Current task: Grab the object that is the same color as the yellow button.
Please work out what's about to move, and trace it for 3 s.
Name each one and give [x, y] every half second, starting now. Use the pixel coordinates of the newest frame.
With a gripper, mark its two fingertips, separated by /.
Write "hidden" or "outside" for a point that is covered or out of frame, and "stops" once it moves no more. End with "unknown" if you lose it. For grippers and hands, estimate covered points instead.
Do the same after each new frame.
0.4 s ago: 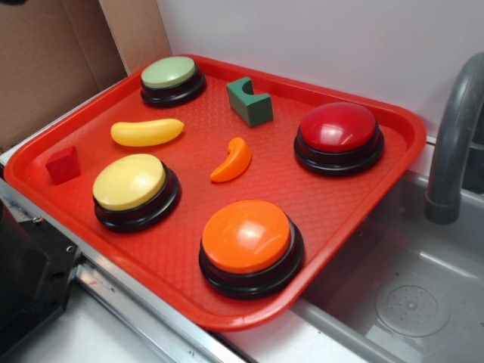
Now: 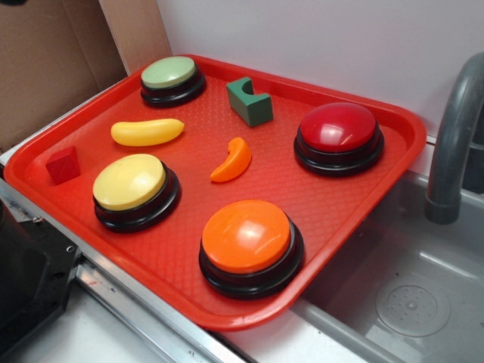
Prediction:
yellow toy banana: [147, 133] [147, 133] [147, 133] [147, 133] [147, 133] [145, 133] [125, 141]
robot's right gripper: outside/[22, 11] [27, 6]/[58, 28] [97, 47]/[101, 75] [121, 92]/[124, 122] [133, 109]/[137, 142] [145, 125]/[151, 155] [134, 146]/[139, 167]

